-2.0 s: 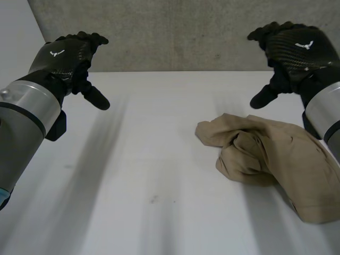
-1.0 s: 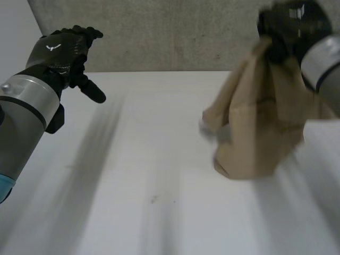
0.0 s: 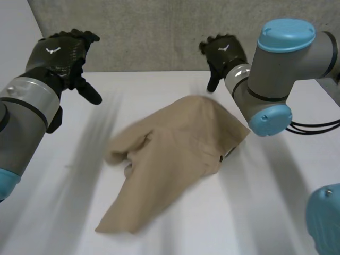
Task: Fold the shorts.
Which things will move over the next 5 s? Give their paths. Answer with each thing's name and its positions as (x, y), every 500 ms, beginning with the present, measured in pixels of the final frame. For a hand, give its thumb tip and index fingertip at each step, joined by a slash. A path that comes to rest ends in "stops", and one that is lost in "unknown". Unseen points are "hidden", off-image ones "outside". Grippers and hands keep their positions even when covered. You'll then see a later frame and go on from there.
khaki shorts: (172, 158) (170, 158) (168, 158) (160, 146) (157, 142) (155, 140) (154, 138) (152, 136) (156, 138) (155, 138) (151, 136)
left robot hand: (99, 101)/(98, 39) (95, 156)/(104, 95) (92, 210)/(109, 151) (98, 216)/(113, 157) (118, 197)/(117, 147) (115, 186)/(108, 142) (109, 169)/(104, 137) (103, 150)/(103, 131) (113, 151)/(116, 138) (111, 152)/(114, 138) (103, 146)/(107, 133)
right robot hand: (210, 89)/(201, 49) (211, 136)/(197, 99) (211, 182)/(194, 150) (188, 164)/(176, 128) (179, 164)/(166, 128) (175, 156)/(165, 122) (189, 129)/(181, 103) (208, 98)/(201, 82) (216, 123)/(205, 94) (190, 165)/(182, 137) (191, 145)/(185, 130)

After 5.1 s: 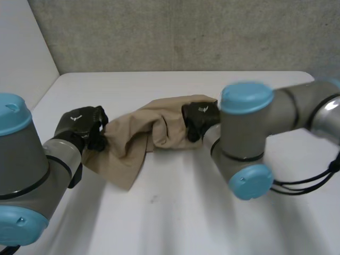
khaki shorts: (150, 136) (162, 158) (167, 95) (170, 85) (175, 149) (178, 163) (181, 178) (186, 170) (193, 157) (199, 143) (198, 146)
left robot hand: (102, 145)/(105, 132) (96, 166)/(104, 152) outside outside (103, 190)/(113, 174) (102, 217)/(112, 194) (101, 243)/(111, 214) (112, 207)/(121, 183) (127, 156)/(133, 139) (141, 105)/(146, 95) (135, 138)/(141, 108)
right robot hand: (192, 139)/(187, 126) (244, 153)/(234, 141) outside outside (268, 180)/(257, 168) (276, 184)/(265, 172) (284, 187)/(273, 176) (281, 168)/(271, 157) (275, 144)/(267, 133) (269, 120)/(262, 109) (269, 146)/(263, 127)

